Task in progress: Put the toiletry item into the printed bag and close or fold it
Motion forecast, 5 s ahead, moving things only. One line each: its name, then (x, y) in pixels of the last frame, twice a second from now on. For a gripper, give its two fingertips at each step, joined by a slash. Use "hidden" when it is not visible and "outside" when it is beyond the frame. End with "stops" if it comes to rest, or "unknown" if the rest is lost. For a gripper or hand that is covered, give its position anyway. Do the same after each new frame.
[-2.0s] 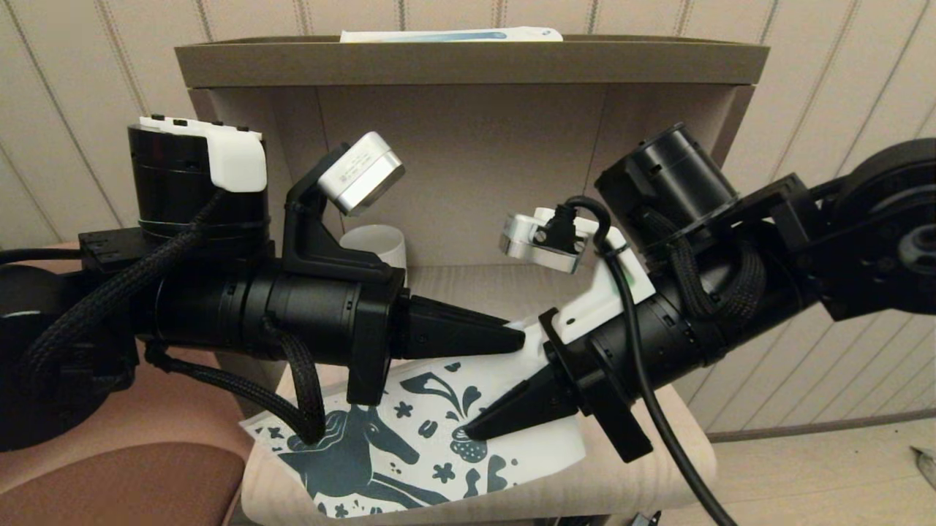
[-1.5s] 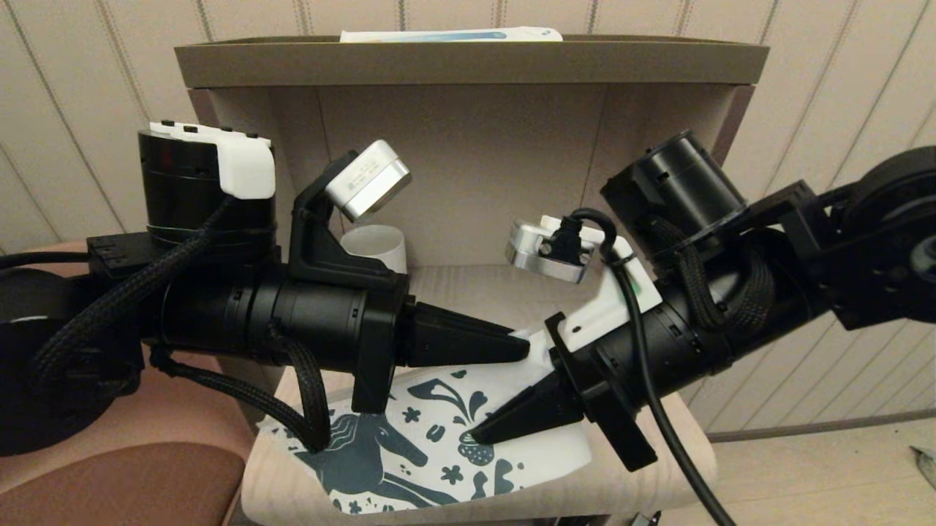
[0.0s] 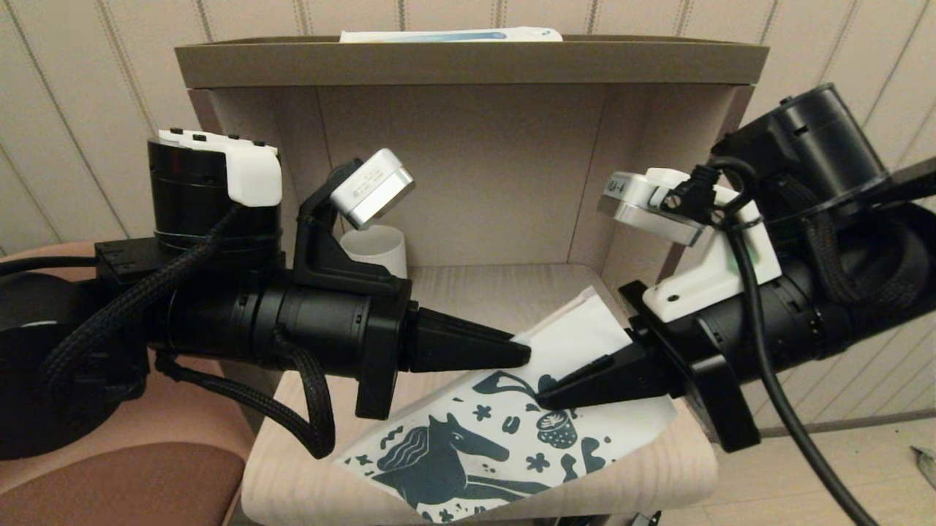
white zip pouch with horse print: (515, 421) (555, 387) (595, 354) (626, 337) (651, 327) (678, 313) (704, 300) (727, 287) (736, 283) (719, 289) (697, 303)
robot's left gripper: (530, 354)/(532, 357) (530, 357)/(533, 360) (526, 363)/(528, 366) (519, 361)/(521, 364) (513, 357)/(515, 360) (512, 356)/(514, 359) (512, 357)/(514, 360) (513, 358)/(515, 361) (513, 358)/(514, 360) (514, 349)/(516, 352) (507, 341)/(521, 361)
robot's right gripper: (543, 407)/(542, 403) (591, 357)/(590, 354) (621, 337)/(621, 333) (647, 326)/(646, 323) (671, 315)/(670, 312) (701, 292)/(700, 289) (728, 281)/(727, 278) (754, 264)/(753, 261) (763, 261)/(762, 259) (739, 281)/(737, 279) (726, 292)/(724, 290)

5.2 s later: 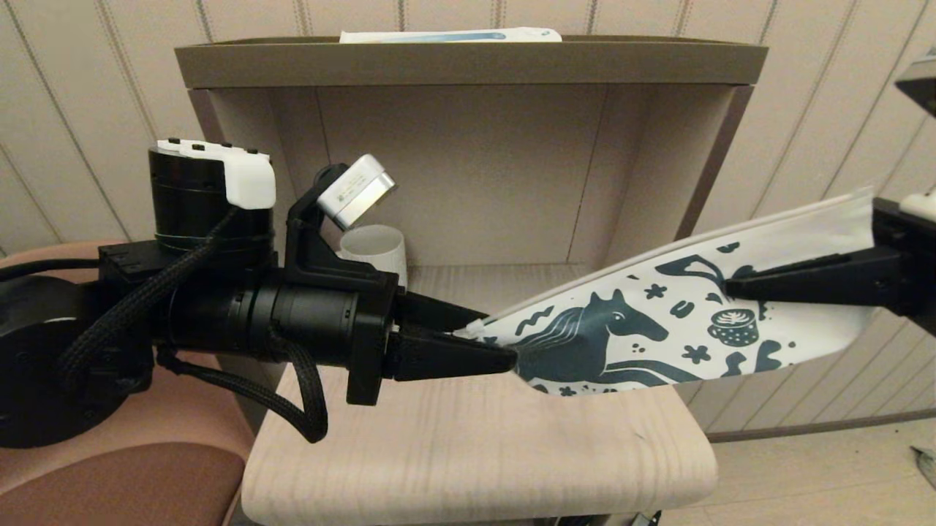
white zip pouch with horse print: (687, 308) (654, 318) (616, 310) (573, 297) (550, 326) (535, 349) (527, 354) (522, 338) stops
robot's left gripper: (504, 333)/(526, 368) (481, 296)/(511, 345) (460, 263)/(492, 314) (459, 262)/(492, 316) (459, 263)/(493, 317) (460, 263)/(494, 318) (461, 268)/(496, 322) (464, 274)/(499, 327) (465, 277)/(501, 329) (466, 278)/(501, 331) (469, 285)/(488, 315)
robot's right gripper: (725, 289)/(723, 287) (684, 303)/(684, 301) (648, 285)/(648, 284) (595, 281)/(596, 282) (575, 313)/(576, 312) (568, 348)/(569, 346) (557, 349)/(558, 347) (556, 322)/(557, 321) (549, 334)/(561, 318) (563, 325)/(585, 297) (615, 291)/(629, 273)

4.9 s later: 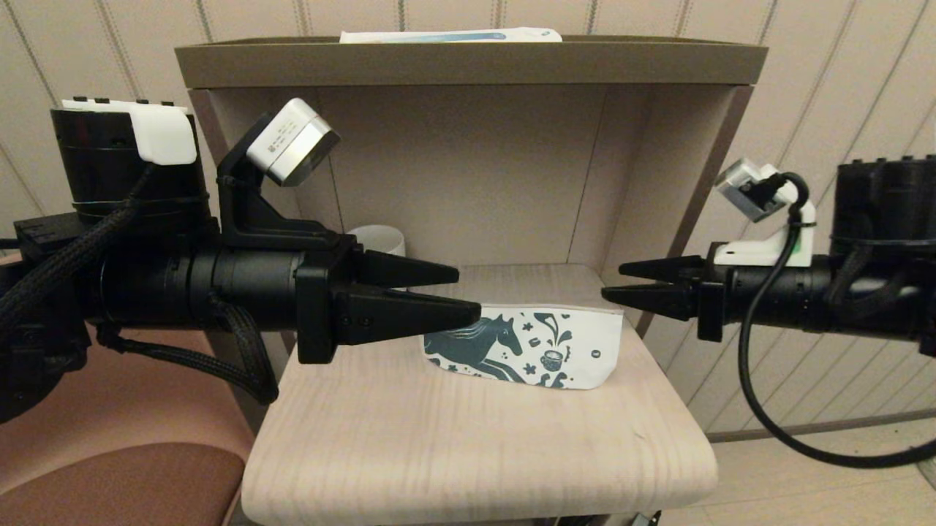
robot's left gripper: (467, 283)/(492, 322) (469, 297)/(470, 298) (316, 312)/(316, 314) outside outside outside outside outside outside outside outside
robot's right gripper: (601, 296)/(619, 274) (651, 284)/(652, 283) (817, 320)/(817, 318) outside outside outside outside outside stops

